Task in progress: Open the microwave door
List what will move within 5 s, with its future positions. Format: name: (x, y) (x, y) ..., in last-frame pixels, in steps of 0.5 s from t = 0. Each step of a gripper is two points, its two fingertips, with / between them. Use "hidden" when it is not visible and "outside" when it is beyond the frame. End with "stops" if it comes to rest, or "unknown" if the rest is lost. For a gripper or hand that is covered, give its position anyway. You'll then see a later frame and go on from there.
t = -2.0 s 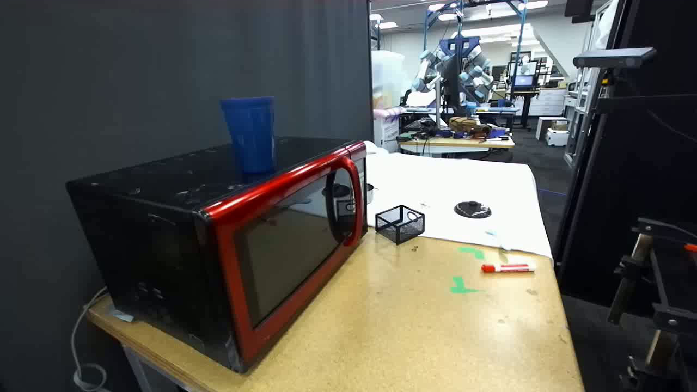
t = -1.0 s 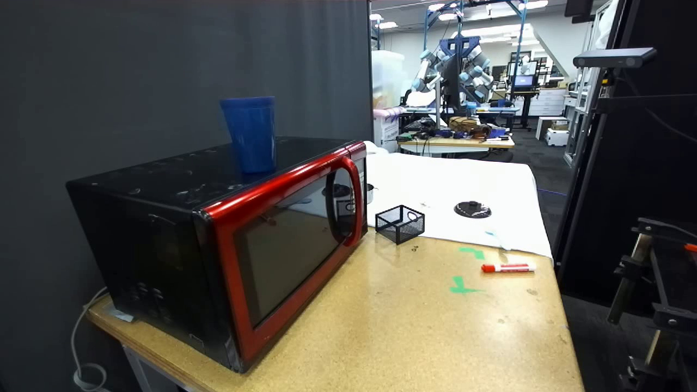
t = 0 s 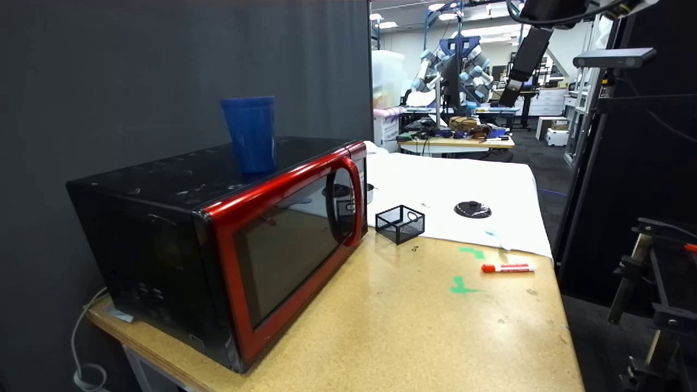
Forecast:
red microwave door: (293, 242) (293, 242) (293, 242) (293, 242) (293, 242) (293, 242) (293, 242) (294, 242) (303, 247) stops
gripper: (508, 100)/(506, 106) (493, 101)/(492, 107) (430, 128)/(428, 139) (387, 152)/(378, 162) (369, 167)/(358, 178) (359, 182)/(347, 192) (350, 188)/(344, 192) (350, 189)/(346, 192) (374, 194)/(369, 197) (407, 195)/(394, 204) (414, 187)/(398, 198)

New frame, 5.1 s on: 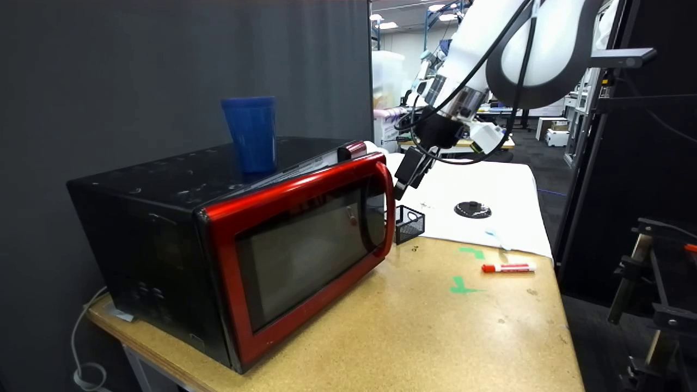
red microwave door: (306, 248) (306, 248) (306, 248) (306, 248) (306, 248) (306, 248) (306, 248) (306, 248) (307, 249) (310, 252) (323, 261)
gripper: (411, 187)/(396, 198) (421, 147)/(412, 151) (420, 78)/(411, 74) (386, 84)/(372, 82) (385, 88)/(367, 85) (382, 107)/(353, 106) (367, 132)/(343, 134) (355, 150)/(347, 151) (355, 169)/(355, 169) (364, 174)/(364, 174) (394, 192)/(394, 192)

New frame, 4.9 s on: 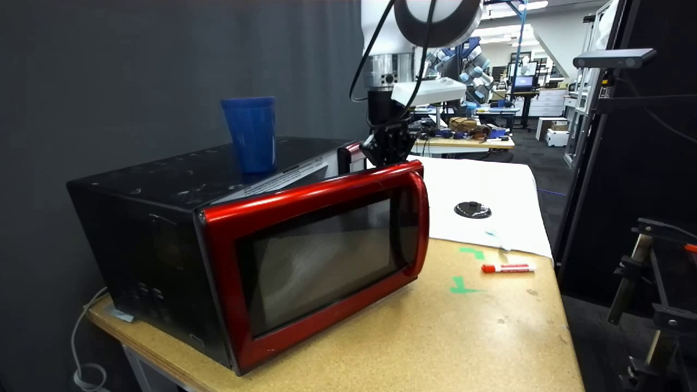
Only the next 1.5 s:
red microwave door: (320, 258) (344, 278) (364, 300) (372, 314)
gripper: (389, 186)/(389, 186) (418, 222)/(418, 222) (433, 222)/(433, 222) (423, 205)/(423, 205)

